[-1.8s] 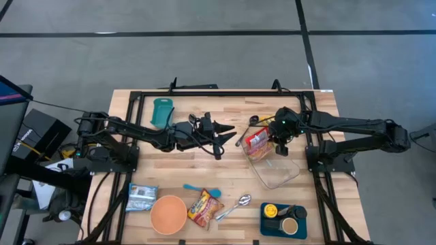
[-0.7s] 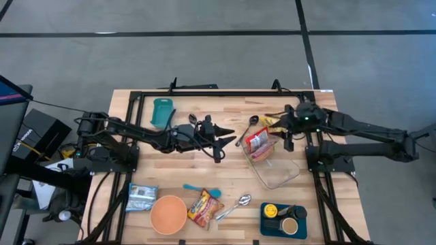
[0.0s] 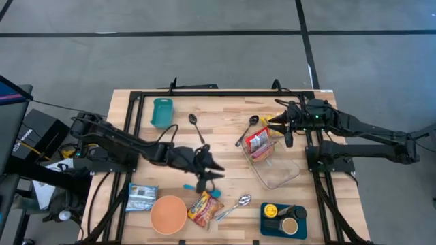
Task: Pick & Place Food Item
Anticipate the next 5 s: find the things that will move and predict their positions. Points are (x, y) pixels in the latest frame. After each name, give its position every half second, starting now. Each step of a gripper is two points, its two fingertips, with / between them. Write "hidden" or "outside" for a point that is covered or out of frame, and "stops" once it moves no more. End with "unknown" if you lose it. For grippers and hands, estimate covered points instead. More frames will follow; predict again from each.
orange bowl: (168, 214) (168, 214) (168, 214) (168, 214) (168, 214) (168, 214) (168, 211) (169, 201) (172, 191) (173, 184) (173, 183)
robot's left gripper: (224, 172)/(224, 177) (207, 204)/(205, 210) (199, 212)/(198, 217) (183, 213)/(185, 216) (175, 209)/(176, 210) (173, 210)/(173, 210) (171, 199)/(171, 199) (173, 188)/(173, 188) (175, 177)/(175, 177) (178, 170)/(178, 170) (180, 176)/(180, 176)

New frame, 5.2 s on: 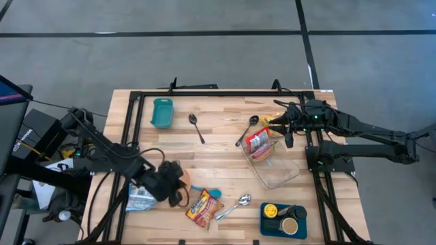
robot's left gripper: (186, 186)/(186, 186) (194, 222)/(194, 222) (204, 224)/(204, 224) (201, 219)/(201, 219) (199, 226)/(199, 226) (191, 225)/(191, 225) (187, 217)/(187, 217) (187, 215)/(187, 218) (187, 210)/(188, 218) stops

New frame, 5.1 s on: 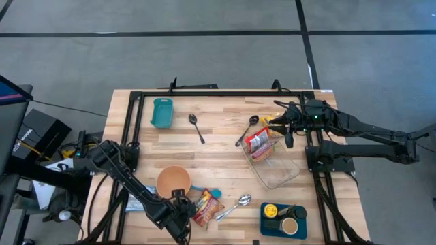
orange-red chip bag: (206, 208) (206, 208) (205, 208) (205, 209) (211, 191) (221, 159) (239, 152) (243, 138) stops
robot's left gripper: (189, 209)/(189, 216) (189, 210)/(189, 214) (189, 212)/(189, 213) (195, 213)/(195, 213) (205, 194)/(205, 194) (216, 154)/(216, 154) (231, 146)/(231, 146) (237, 134)/(237, 134) stops
robot's right gripper: (268, 127)/(269, 122) (268, 127)/(269, 122) (268, 127)/(269, 123) (268, 127)/(269, 123) (268, 127)/(269, 123) (268, 128)/(268, 124) (267, 137)/(267, 132) (267, 140)/(266, 135) (265, 145)/(265, 139) (259, 144)/(259, 138) (255, 144)/(256, 133)

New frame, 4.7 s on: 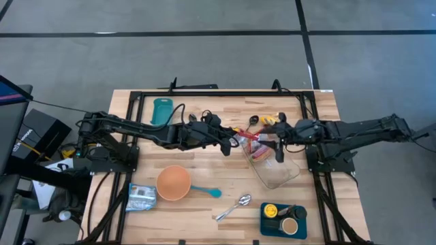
orange-red chip bag: (245, 135) (245, 135) (245, 136) (246, 138) (248, 141) (250, 144) (253, 149) (262, 156) (269, 162) stops
robot's left gripper: (237, 130)/(237, 130) (237, 130)/(237, 130) (237, 131)/(237, 131) (237, 131)/(237, 131) (237, 139)/(239, 143) (236, 143)/(237, 148) (238, 141)/(239, 147) stops
robot's right gripper: (258, 141)/(259, 133) (252, 144)/(253, 134) (251, 142)/(252, 136) (252, 139)/(252, 139) (252, 139)/(252, 139) (258, 143)/(258, 143) (262, 145)/(262, 145) (272, 154)/(272, 154) (278, 156)/(278, 156) (277, 158)/(277, 158) (271, 152)/(271, 152)

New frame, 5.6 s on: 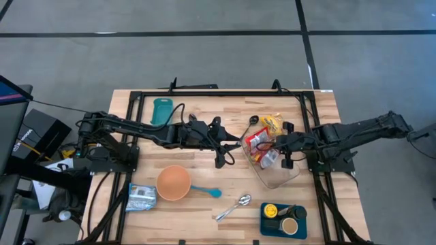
robot's right gripper: (271, 146)/(271, 146) (269, 149)/(269, 149) (269, 149)/(269, 149) (269, 147)/(269, 144) (270, 147)/(270, 143) (272, 142)/(273, 138) (273, 141)/(273, 138) (273, 141)/(273, 137) (272, 141)/(273, 137) (272, 140)/(273, 137) (277, 114)/(279, 112)

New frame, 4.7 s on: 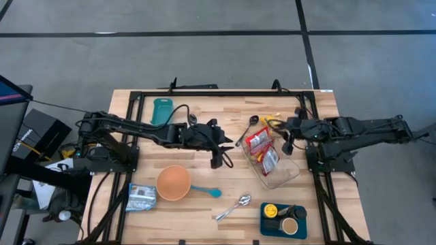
robot's right gripper: (273, 129)/(274, 126) (279, 111)/(282, 108) (280, 119)/(282, 117) (284, 122)/(287, 121) (287, 126)/(290, 125) (287, 128)/(290, 127) (278, 131)/(280, 128) (271, 135)/(273, 132) (267, 137)/(269, 134) (272, 135)/(273, 132) (272, 136)/(272, 131)

